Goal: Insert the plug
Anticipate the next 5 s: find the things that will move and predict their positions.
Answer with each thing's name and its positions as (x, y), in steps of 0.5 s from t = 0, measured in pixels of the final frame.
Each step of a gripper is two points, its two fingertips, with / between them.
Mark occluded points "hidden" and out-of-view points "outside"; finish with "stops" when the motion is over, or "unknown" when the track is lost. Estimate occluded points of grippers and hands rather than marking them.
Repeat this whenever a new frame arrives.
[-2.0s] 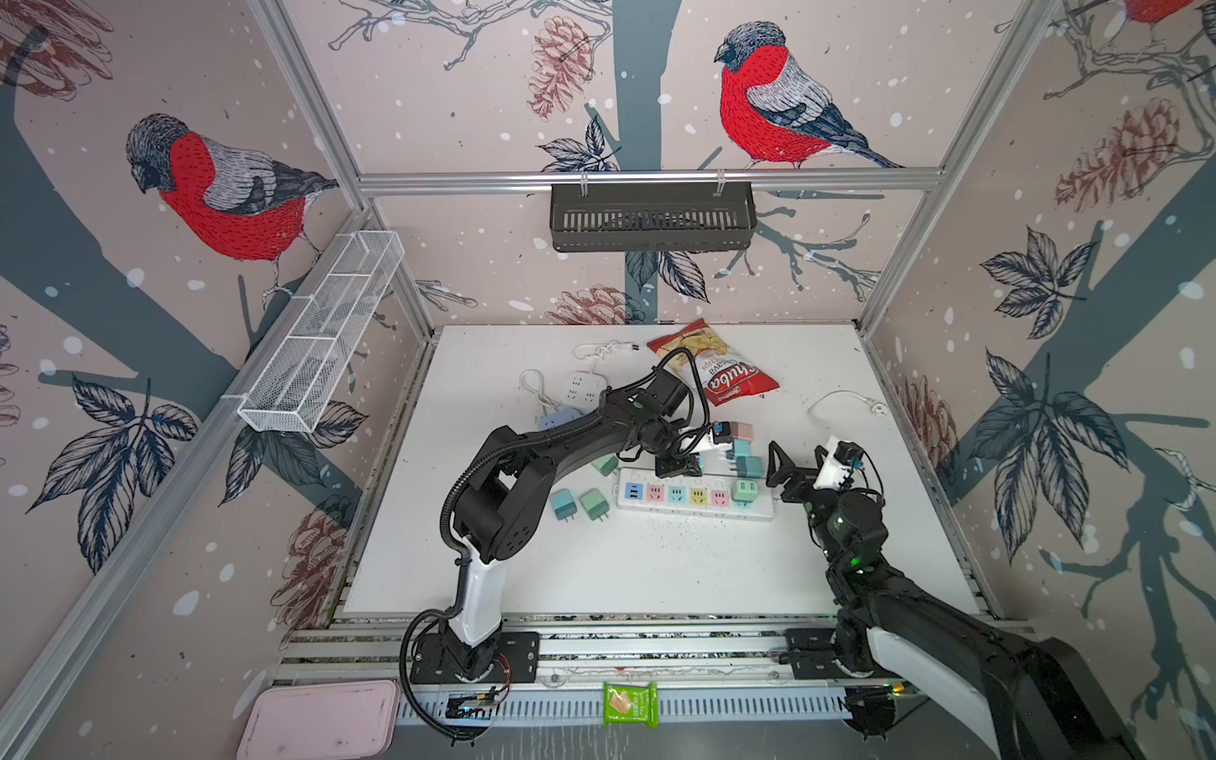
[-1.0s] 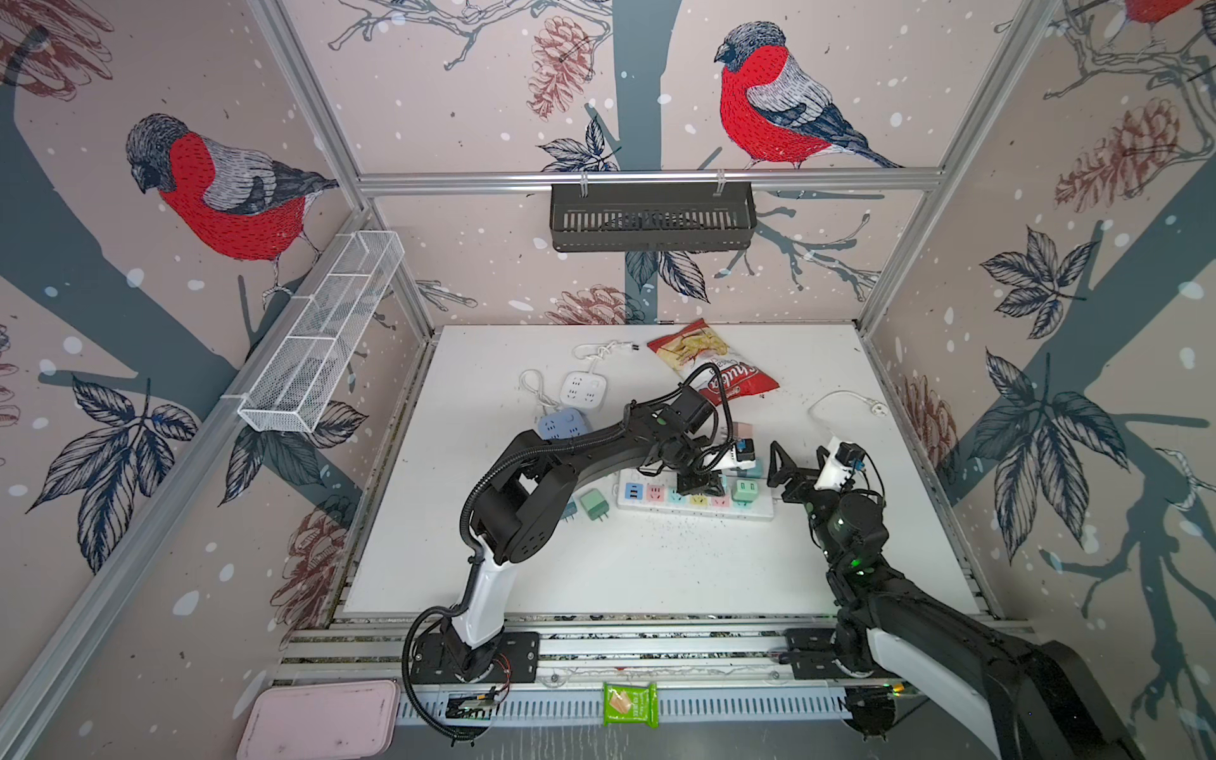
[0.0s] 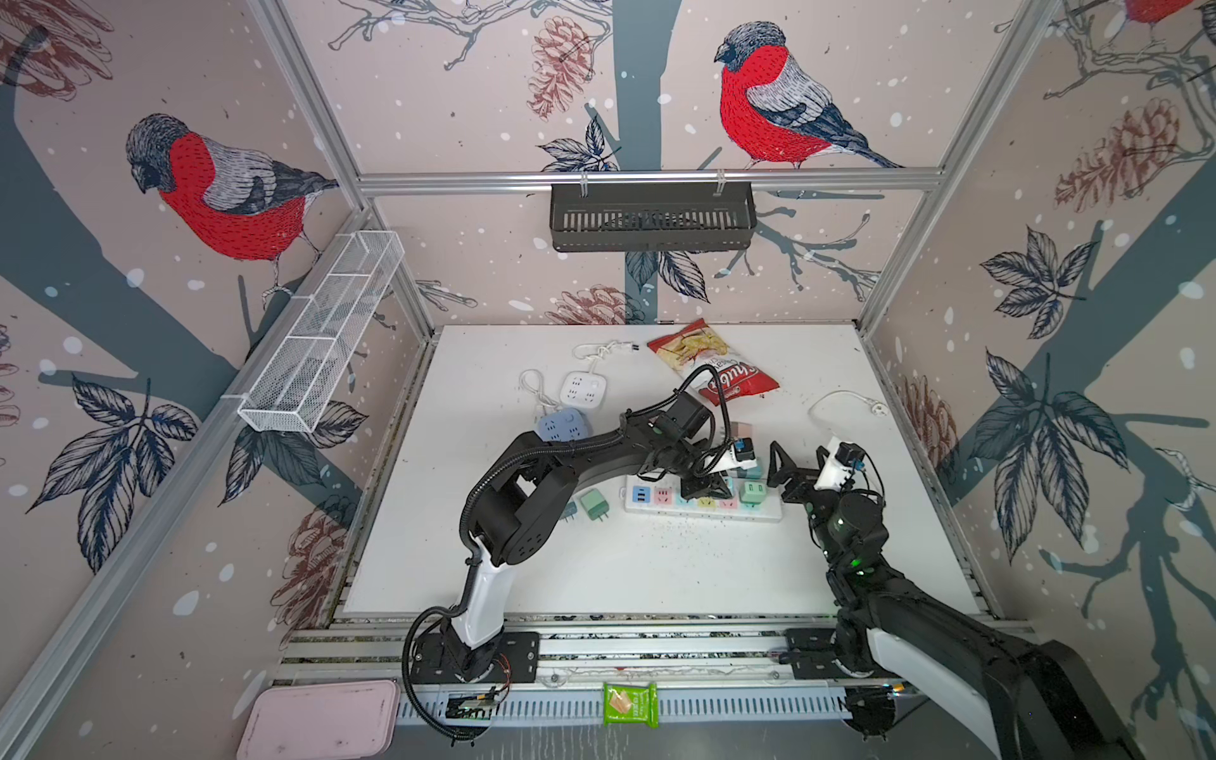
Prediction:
robot's left gripper: (729, 483)/(730, 496) (734, 482)/(735, 495) (742, 484)/(743, 496) (741, 485)/(743, 498) (742, 488)/(743, 500) (741, 491)/(742, 504) (731, 477)/(734, 522) (721, 435)/(738, 484) (579, 411)/(627, 412) (517, 422)/(565, 403) (512, 432)/(562, 420)
robot's right gripper: (773, 444)/(817, 448) (773, 444)/(817, 448) (774, 444)/(818, 449) (776, 446)/(821, 453) (779, 446)/(824, 454) (780, 446)/(825, 455) (773, 451)/(818, 456) (775, 445)/(819, 450) (799, 413)/(834, 436) (783, 432)/(805, 444) (681, 470)/(713, 456)

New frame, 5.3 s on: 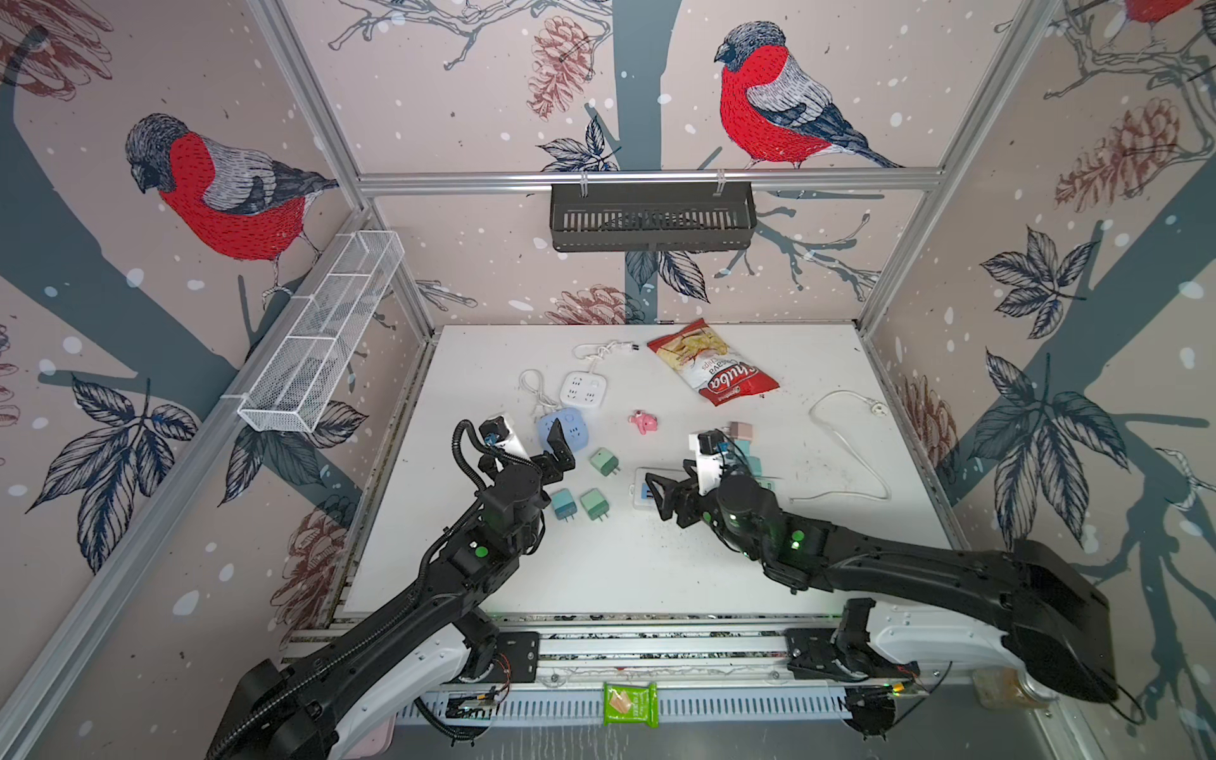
green plug: (604, 462) (604, 462) (604, 462) (604, 462) (602, 462) (613, 457) (648, 453) (704, 457) (716, 467) (703, 480) (697, 482)
robot's left gripper: (508, 436)/(556, 421) (496, 440)/(540, 419) (499, 440)/(543, 420) (501, 440)/(545, 420) (503, 440)/(547, 420) (511, 432)/(556, 415) (543, 424)/(585, 419) (603, 422)/(643, 437) (631, 428)/(663, 450) (669, 447)/(695, 478) (683, 453)/(706, 486)
robot's right gripper: (648, 476)/(683, 463) (600, 481)/(636, 466) (591, 480)/(624, 462) (591, 474)/(615, 461) (592, 474)/(609, 464) (602, 469)/(619, 459) (641, 463)/(660, 454) (695, 466)/(715, 458) (705, 478)/(724, 465) (684, 498)/(701, 479) (681, 497)/(699, 478)

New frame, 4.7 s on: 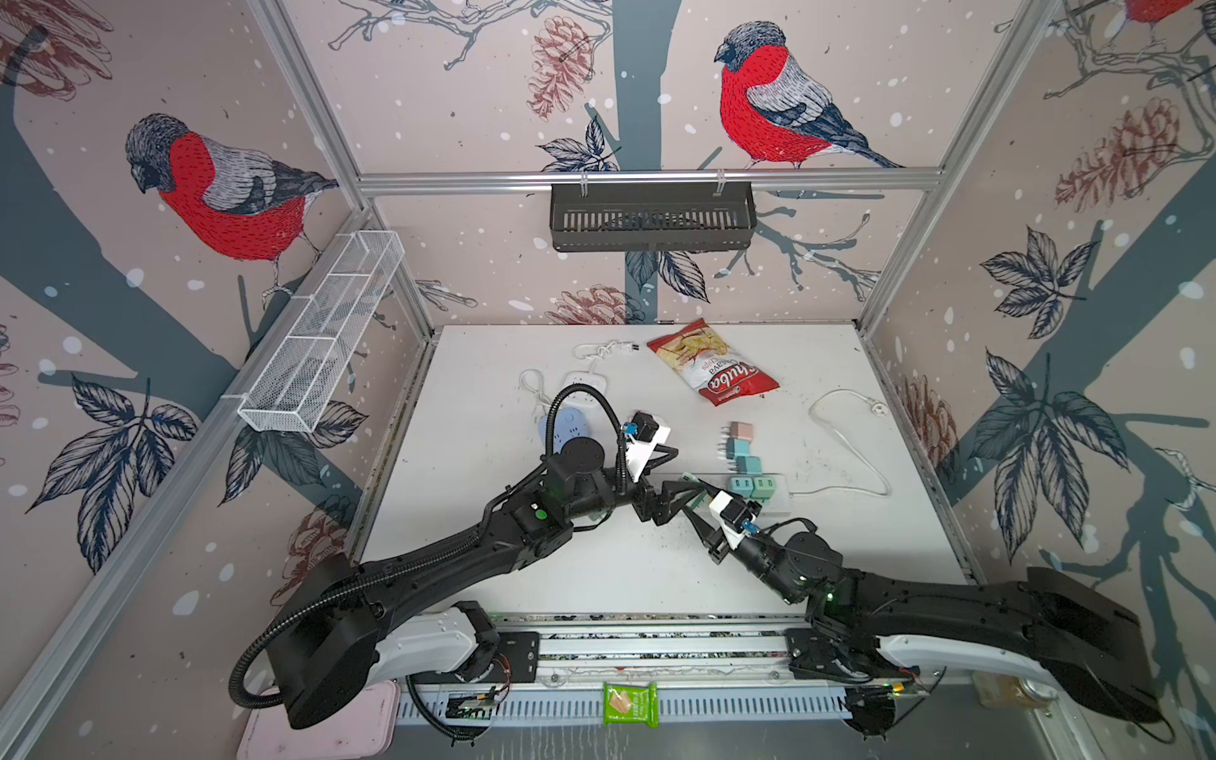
green plug: (697, 488) (697, 476) (697, 472) (692, 468) (666, 461) (670, 468) (693, 493) (710, 487) (718, 467) (718, 479) (718, 483)
robot's left gripper: (678, 452)/(703, 486) (685, 453)/(707, 484) (694, 464)/(708, 484) (698, 468)/(706, 479) (667, 455)/(677, 465) (670, 460)/(680, 472) (694, 494)/(700, 508) (712, 485)/(717, 499) (720, 450)/(724, 464) (722, 475)/(726, 488) (723, 480)/(727, 493)
robot's right gripper: (679, 502)/(696, 483) (687, 490)/(706, 472) (685, 490)/(705, 472) (684, 489)/(706, 469) (695, 484)/(745, 456) (791, 442)/(839, 456) (808, 440)/(854, 462) (786, 428)/(833, 446) stops

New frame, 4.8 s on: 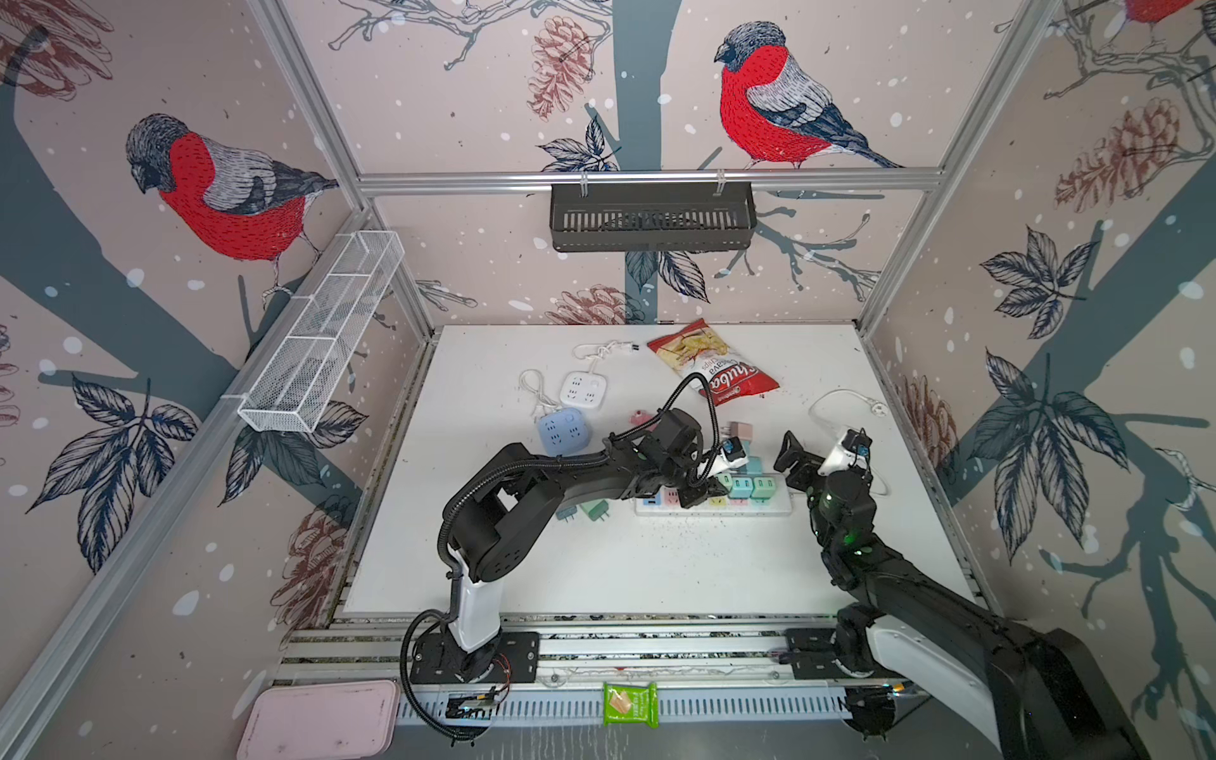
robot's left gripper: (723, 479)/(727, 492) (723, 480)/(727, 493) (720, 481)/(723, 494) (719, 483)/(722, 495) (720, 481)/(723, 493) (703, 469)/(714, 513) (685, 464)/(699, 513) (660, 451)/(684, 500) (593, 402)/(642, 420) (550, 406)/(600, 405) (541, 413)/(588, 406)
robot's right gripper: (789, 433)/(834, 450) (788, 434)/(833, 450) (789, 434)/(834, 450) (789, 435)/(834, 451) (789, 434)/(834, 450) (790, 435)/(835, 452) (790, 435)/(835, 451) (788, 436)/(833, 451) (759, 433)/(801, 437) (656, 444)/(697, 430) (627, 448)/(666, 434)

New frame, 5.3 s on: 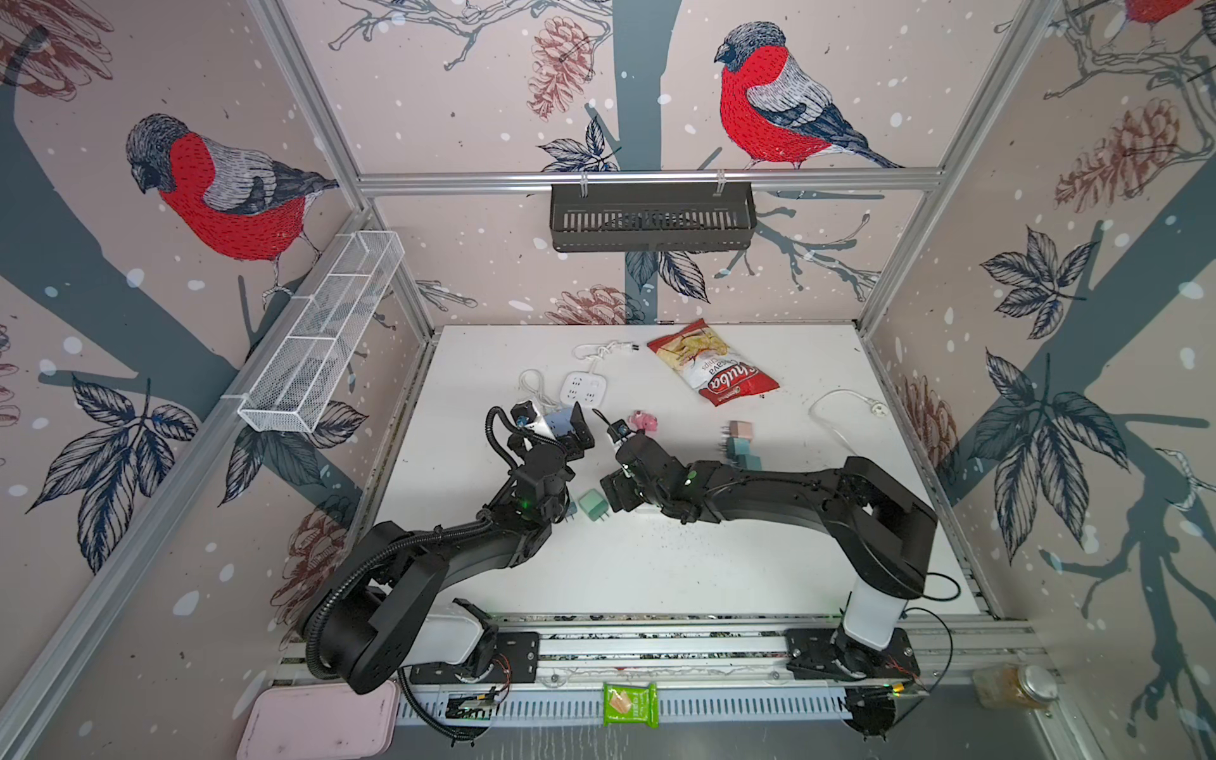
green plug: (593, 503) (592, 503) (591, 503) (598, 496) (608, 486) (662, 460) (690, 463) (697, 473) stops
robot's left gripper: (531, 417)/(576, 404) (519, 422)/(561, 400) (510, 430)/(550, 403) (509, 431)/(549, 405) (514, 423)/(557, 398) (561, 394)/(606, 384) (631, 460)/(660, 471) (675, 478)/(700, 496) (693, 485)/(714, 499) (701, 484)/(716, 493) (693, 475)/(712, 488)
robot's right gripper: (601, 484)/(635, 463) (586, 515)/(617, 491) (580, 521)/(609, 496) (583, 519)/(604, 501) (607, 501)/(624, 488) (662, 463)/(679, 452) (686, 483)/(701, 467) (692, 492)/(707, 473) stops

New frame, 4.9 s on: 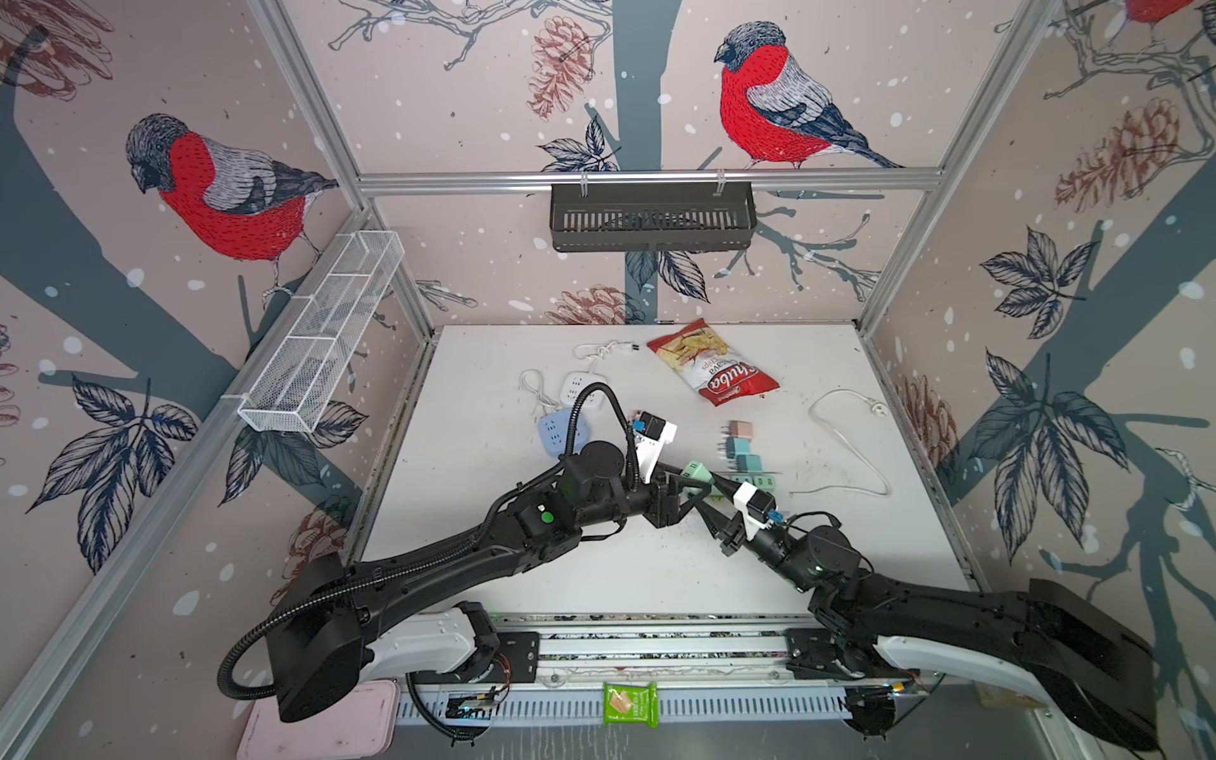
green plug: (697, 475) (680, 471) (663, 467) (652, 461) (659, 452) hidden (686, 469) (691, 476) (696, 484) stops
robot's left gripper: (692, 476)/(710, 488) (698, 475)/(706, 480) (686, 461)/(697, 469) (647, 453)/(658, 466) (662, 415)/(669, 430) (670, 416)/(673, 431) (687, 449)/(688, 464) (702, 472)/(704, 487) stops
robot's right gripper: (689, 494)/(705, 475) (689, 498)/(704, 478) (695, 501)/(736, 461) (749, 451)/(798, 440) (767, 445)/(814, 445) (769, 437)/(815, 442) stops

